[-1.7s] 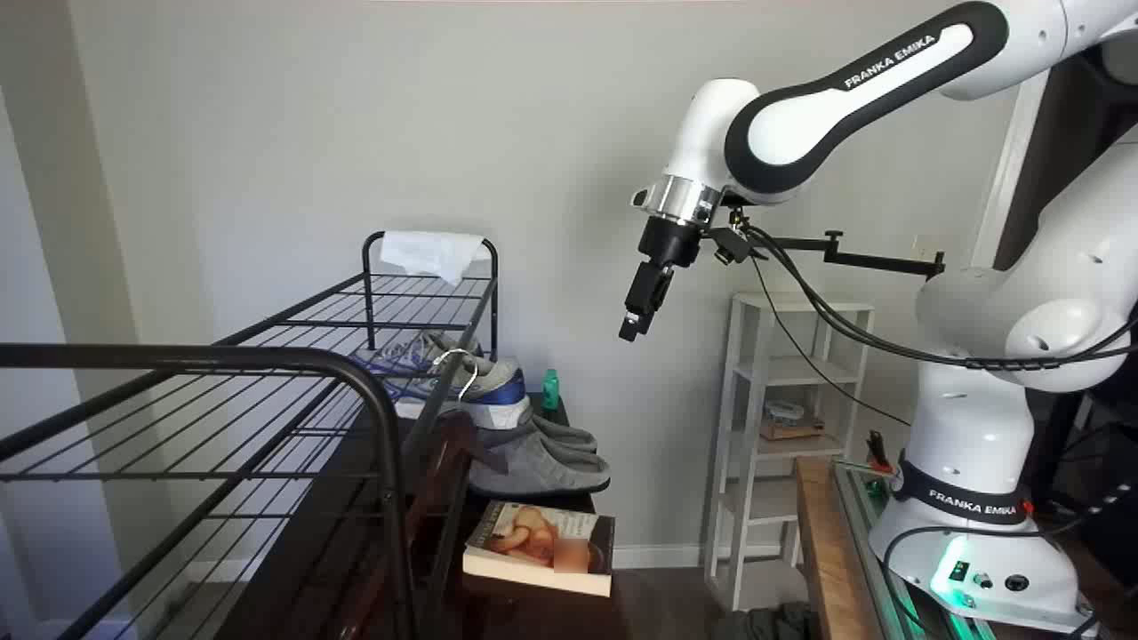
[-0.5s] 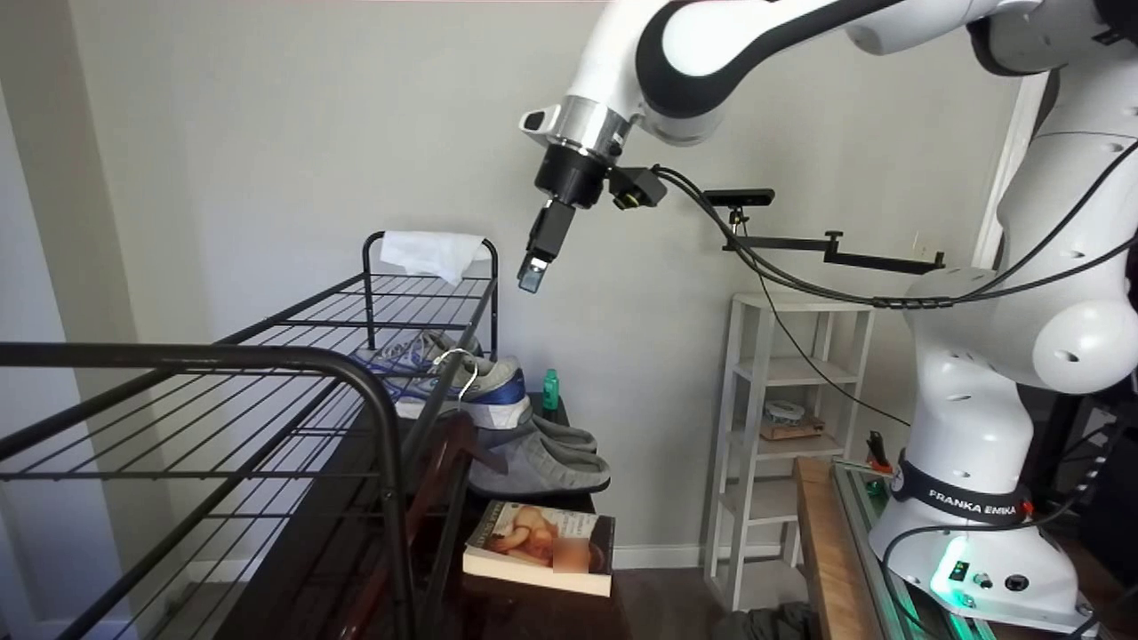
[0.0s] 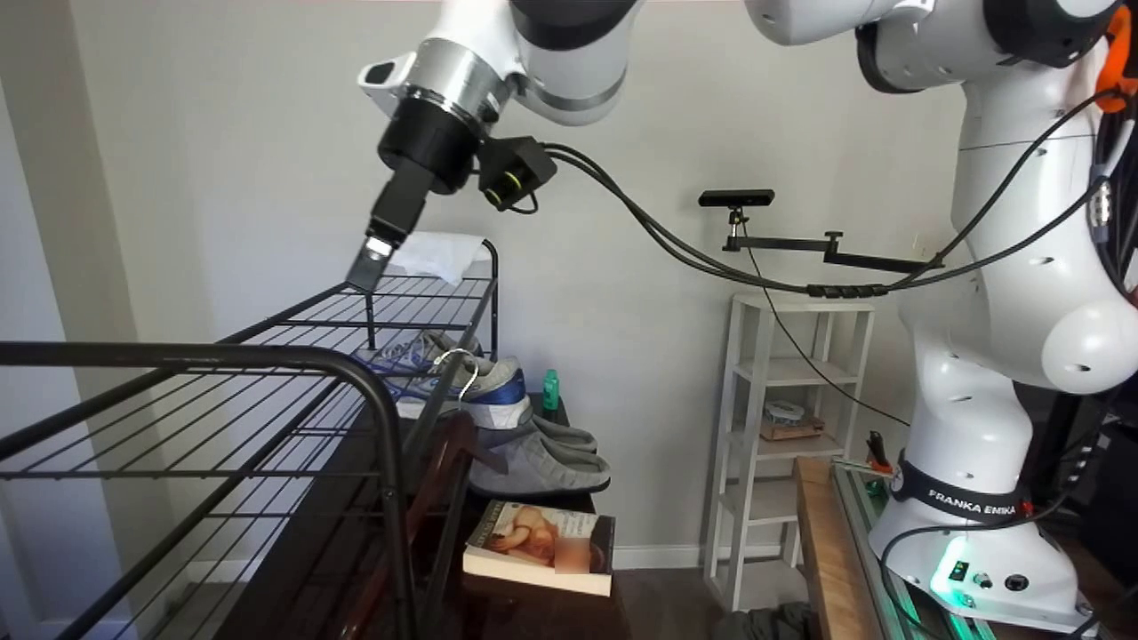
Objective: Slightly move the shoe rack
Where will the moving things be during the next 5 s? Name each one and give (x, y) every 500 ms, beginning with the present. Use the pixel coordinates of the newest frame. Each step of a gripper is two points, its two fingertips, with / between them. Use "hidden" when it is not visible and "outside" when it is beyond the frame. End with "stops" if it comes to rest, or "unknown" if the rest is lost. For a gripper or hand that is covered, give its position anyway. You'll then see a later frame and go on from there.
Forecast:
gripper: (364, 290)/(364, 288) (201, 216)/(169, 164) (192, 222)/(147, 170) (158, 252)/(85, 174) (177, 298)/(86, 210) (189, 373)/(105, 288) (142, 420)/(76, 328) (60, 430)/outside (9, 405)/outside outside outside

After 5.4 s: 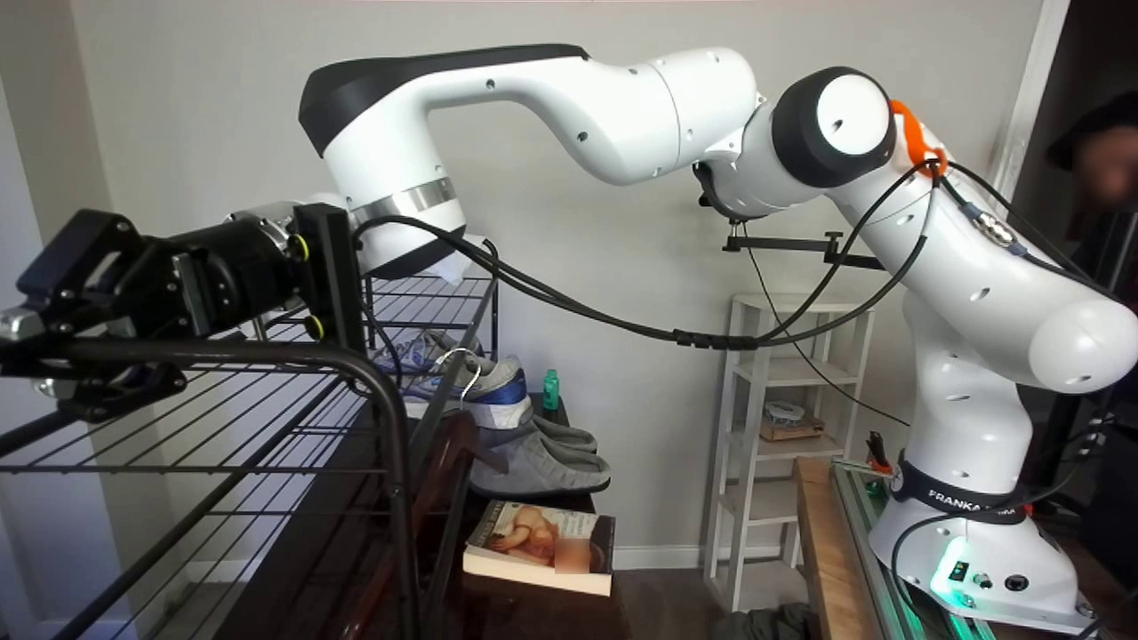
black metal shoe rack: (286, 443) (295, 446) (301, 443) (307, 439) (314, 435) (320, 430) (327, 425) (332, 445) stops
brown wooden hanger: (421, 503) (436, 506) (445, 505) (453, 503) (460, 500) (466, 497) (473, 494) (478, 508) stops
gripper: outside outside outside outside (72, 362)/(67, 354) (95, 292)/(90, 285) (133, 351)/(129, 345) (152, 403)/(147, 397) (151, 413)/(147, 407) (191, 405)/(155, 364) (254, 330)/(183, 232)

